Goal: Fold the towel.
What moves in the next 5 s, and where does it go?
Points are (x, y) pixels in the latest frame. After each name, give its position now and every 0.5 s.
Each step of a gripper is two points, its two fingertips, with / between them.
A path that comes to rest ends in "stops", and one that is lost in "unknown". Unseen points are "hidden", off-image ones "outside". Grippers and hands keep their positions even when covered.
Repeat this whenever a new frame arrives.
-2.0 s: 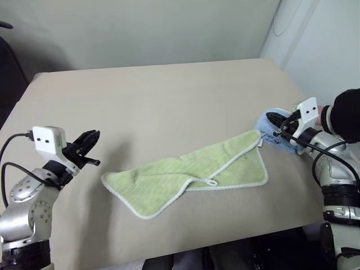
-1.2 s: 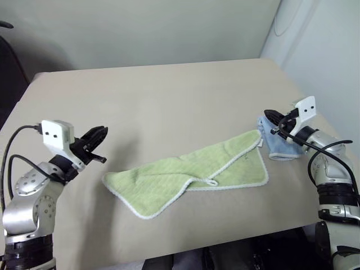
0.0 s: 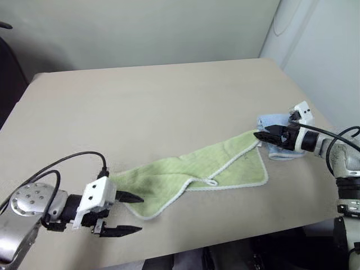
green towel: (190, 173) (190, 173) (190, 173) (190, 173) (190, 173) (192, 170) (184, 161) (177, 132) (168, 94) (183, 150) (157, 61)
left gripper: (142, 228)/(144, 201) (141, 231)/(145, 204) (139, 231)/(143, 203) (138, 233)/(145, 204) (146, 218)/(147, 211) (146, 203)/(146, 199) (137, 139)/(134, 137) (110, 96)/(106, 95) (77, 75)/(74, 74) (97, 155)/(93, 154) (64, 20)/(60, 19)
right gripper: (254, 133)/(265, 128) (247, 141)/(256, 140) (246, 137)/(253, 140) (243, 137)/(247, 141) (242, 137)/(245, 140) (243, 137)/(246, 139) (246, 123)/(249, 125) (254, 104)/(257, 105) (267, 88)/(269, 89) (260, 129)/(263, 129) (259, 42)/(262, 43)

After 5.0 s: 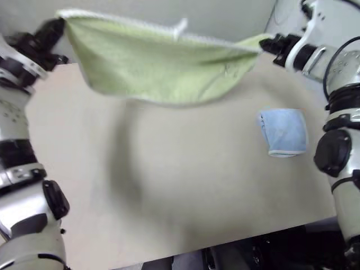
green towel: (157, 61) (172, 134) (180, 140) (173, 139) (168, 115) (157, 75) (160, 81) (172, 128) (171, 129) (172, 127) (174, 127)
folded blue towel: (284, 132) (270, 129) (276, 131) (277, 132) (276, 131) (275, 129) (273, 128) (272, 128) (276, 129) stops
left gripper: (64, 20)/(60, 19) (99, 150)/(96, 149) (99, 151)/(96, 150) (100, 138)/(96, 138) (91, 108)/(88, 106) (70, 53)/(67, 51) (74, 68)/(70, 66) (88, 132)/(84, 130) (99, 127)/(96, 125) (103, 118)/(97, 118) (93, 118)/(80, 119)
right gripper: (259, 42)/(262, 43) (247, 137)/(250, 138) (249, 131)/(252, 131) (238, 120)/(241, 120) (242, 101)/(245, 101) (251, 67)/(254, 68) (253, 76)/(255, 77) (247, 121)/(250, 121) (238, 112)/(241, 111) (232, 104)/(235, 103) (234, 102)/(239, 100)

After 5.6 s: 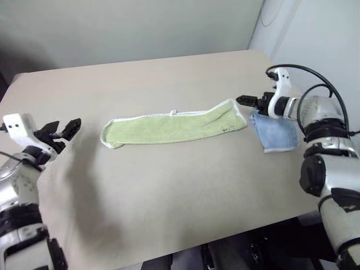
green towel: (175, 127) (177, 127) (178, 127) (177, 127) (178, 127) (179, 128) (174, 129) (171, 130) stops
left gripper: (80, 119)/(59, 121) (107, 134)/(102, 140) (118, 140)/(112, 146) (128, 143)/(123, 146) (133, 145)/(128, 147) (137, 146)/(132, 148) (140, 144)/(136, 146) (138, 142)/(134, 145) (135, 140)/(132, 145) (133, 138)/(129, 144) (140, 132)/(136, 142)
right gripper: (236, 100)/(242, 97) (232, 121)/(243, 130) (228, 124)/(238, 133) (223, 116)/(232, 128) (222, 116)/(228, 123) (221, 113)/(225, 117) (206, 113)/(209, 114) (198, 115)/(201, 114) (190, 117)/(192, 114) (188, 131)/(191, 130) (191, 104)/(194, 103)

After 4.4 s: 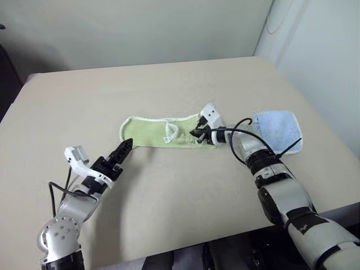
green towel: (169, 132) (170, 132) (174, 130) (177, 124) (191, 118) (203, 129) (204, 128) (203, 130) (201, 131) (200, 131) (204, 130)
left gripper: (132, 138)/(128, 144) (138, 133)/(134, 143) (147, 123)/(143, 135) (153, 110)/(151, 118) (179, 96)/(178, 101) (212, 137)/(209, 140) (218, 132)/(214, 135) (199, 119)/(192, 118) (196, 128)/(193, 127) (190, 127)/(188, 127) (184, 125)/(180, 128)
right gripper: (189, 132)/(192, 131) (190, 112)/(193, 111) (196, 88)/(199, 86) (200, 84)/(204, 83) (211, 80)/(214, 78) (236, 82)/(239, 81) (234, 88)/(237, 86) (219, 105)/(222, 104) (204, 128)/(207, 128) (207, 123)/(211, 121) (211, 108)/(222, 100)

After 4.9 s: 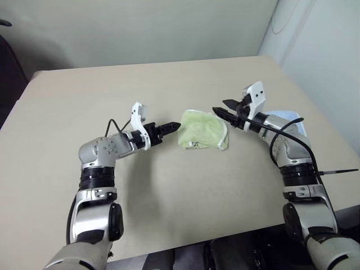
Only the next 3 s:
green towel: (203, 130) (208, 130) (211, 129) (148, 108) (53, 116) (33, 143) (32, 149)
folded blue towel: (283, 132) (289, 133) (289, 133) (282, 131) (279, 130) (278, 131) (276, 130)
left gripper: (181, 124)/(177, 127) (198, 127)/(192, 136) (201, 129)/(198, 134) (141, 109)/(141, 113) (49, 119)/(51, 122) (35, 145)/(37, 148) (33, 167)/(31, 185)
right gripper: (213, 108)/(222, 101) (207, 107)/(223, 97) (209, 107)/(226, 98) (210, 108)/(227, 99) (208, 108)/(225, 100) (205, 108)/(222, 100) (202, 110)/(218, 102)

